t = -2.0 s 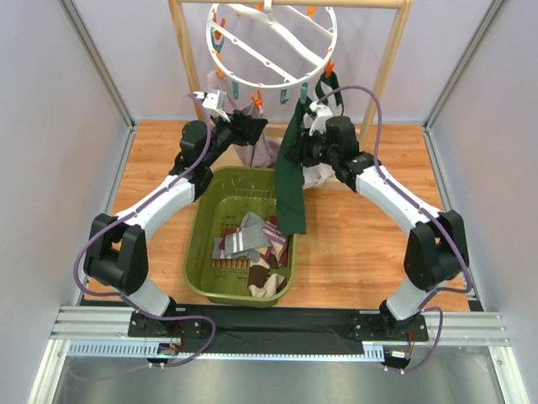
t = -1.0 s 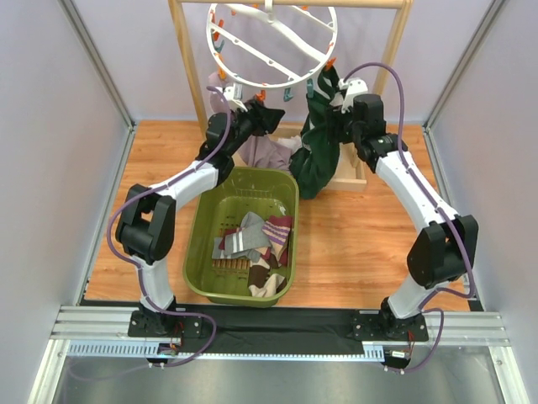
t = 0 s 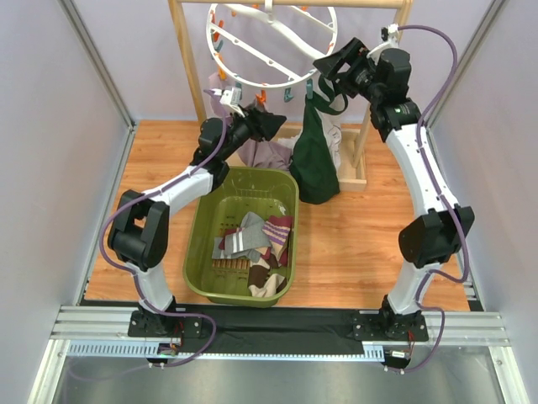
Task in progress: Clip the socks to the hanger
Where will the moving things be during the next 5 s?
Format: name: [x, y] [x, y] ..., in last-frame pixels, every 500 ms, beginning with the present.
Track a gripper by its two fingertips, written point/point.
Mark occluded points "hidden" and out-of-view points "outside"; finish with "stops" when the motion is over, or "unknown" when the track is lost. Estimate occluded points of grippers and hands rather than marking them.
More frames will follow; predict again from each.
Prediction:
dark green and white garment: [318, 147] [317, 147] [316, 147] [312, 141] [308, 136] stops
lilac garment: [252, 136] [251, 134] [251, 133] [252, 130] [254, 126] stops
robot's left gripper: [273, 114]/[285, 117] [270, 120]/[282, 123] [255, 110]/[271, 118] [261, 92]/[280, 104] [272, 79]/[290, 100] [273, 80]/[292, 106] [250, 93]/[274, 114] [260, 101]/[283, 131] [277, 86]/[301, 109] [277, 77]/[295, 97] [286, 79]/[298, 95]
robot's right gripper: [316, 62]/[331, 75] [307, 62]/[312, 70] [306, 66]/[307, 69] [312, 50]/[311, 54] stops

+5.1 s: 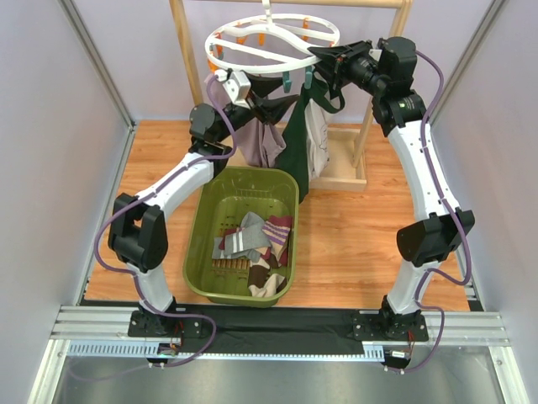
white round clip hanger: [272, 44] [275, 43] [276, 42] [277, 40] [276, 40] [277, 36] [279, 34] [280, 33] [282, 31] stops
robot's left gripper: [287, 78]/[297, 94] [289, 77]/[294, 87] [291, 78]/[294, 85] [288, 85]/[291, 88] [285, 87]/[289, 91] [288, 91]/[290, 96] [290, 88]/[291, 93] [290, 88]/[291, 92] stops
robot's right gripper: [309, 51]/[308, 55] [309, 50]/[309, 54] [310, 49]/[309, 54] [309, 53]/[309, 68] [307, 81]/[317, 91] [300, 111]/[304, 105] [289, 107]/[293, 95] [290, 95]/[296, 83] [288, 85]/[294, 73] [291, 83]/[294, 75] [292, 81]/[293, 74]

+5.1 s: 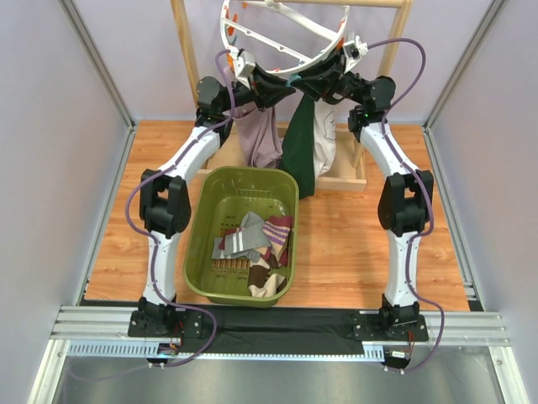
white round clip hanger: [285, 27] [289, 26] [285, 31] [281, 37] [281, 40] stops
robot's left gripper: [293, 84]/[294, 88] [292, 84]/[293, 87] [255, 89]/[266, 101] [231, 118]/[248, 116] [260, 200]/[271, 200] [270, 210]/[285, 209] [268, 216]/[282, 216] [269, 221]/[281, 221] [273, 230]/[274, 230] [272, 205]/[272, 205] [249, 208]/[263, 208]

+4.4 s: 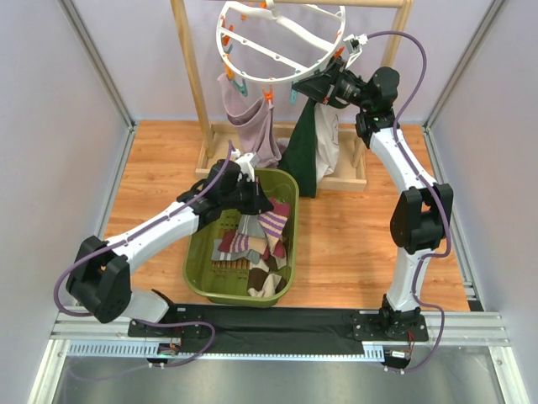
maroon, beige and purple striped sock: [261, 231] [263, 237] [263, 239] [263, 240] [263, 241] [263, 241] [263, 241] [262, 237] [262, 234] [253, 225] [244, 216]
robot's left gripper: [272, 207]/[272, 207] [251, 208]/[264, 208] [262, 218]/[272, 218] [265, 223]/[274, 223] [277, 225]/[278, 225] [279, 226]/[279, 226] [274, 228]/[279, 228] [276, 233]/[276, 233] [272, 225]/[272, 225] [256, 209]/[256, 209] [243, 198]/[243, 198]
robot's right gripper: [295, 83]/[295, 83] [295, 83]/[295, 83] [296, 81]/[297, 81] [298, 80]/[298, 80] [298, 81]/[298, 80] [298, 80]/[298, 80] [298, 80]/[299, 80] [299, 79]/[299, 79] [301, 94]/[303, 91] [286, 114]/[298, 98] [298, 122]/[316, 119]

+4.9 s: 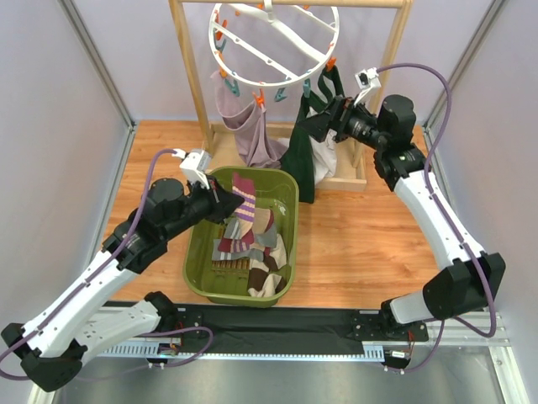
lilac garment: [250, 129] [250, 129] [250, 129] [250, 129] [250, 129] [251, 129] [252, 129] [263, 126] stops
maroon, beige and purple striped sock: [244, 216] [246, 216] [250, 225] [247, 228] stops
robot's left gripper: [243, 198]/[243, 198] [248, 180]/[248, 180] [255, 212]/[255, 212] [250, 218]/[261, 220] [214, 160]/[239, 162] [198, 107]/[223, 108] [198, 97]/[215, 97] [231, 97]/[240, 103] [235, 85]/[245, 95] [244, 88]/[251, 96] [245, 95]/[251, 101]
robot's right gripper: [298, 122]/[316, 119] [300, 124]/[315, 118] [281, 110]/[293, 105] [285, 106]/[298, 103] [256, 101]/[274, 96] [250, 122]/[270, 115] [266, 119]/[266, 119] [288, 107]/[288, 107] [289, 111]/[289, 111] stops

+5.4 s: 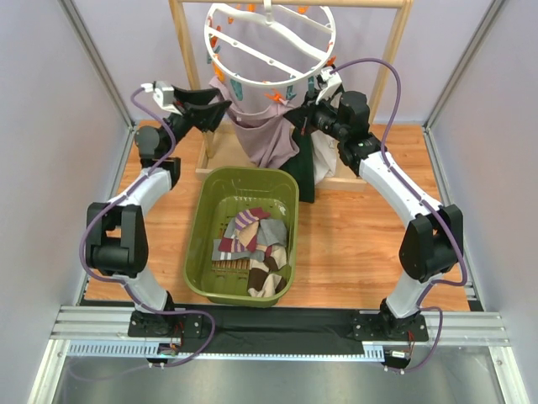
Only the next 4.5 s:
robot's left gripper: [218, 90]/[230, 100] [223, 73]/[233, 81] [229, 88]/[239, 91] [246, 90]/[255, 95] [245, 94]/[249, 96] [242, 93]/[247, 95] [243, 89]/[247, 91] [240, 83]/[243, 89] [246, 87]/[246, 93] [246, 91]/[246, 94]

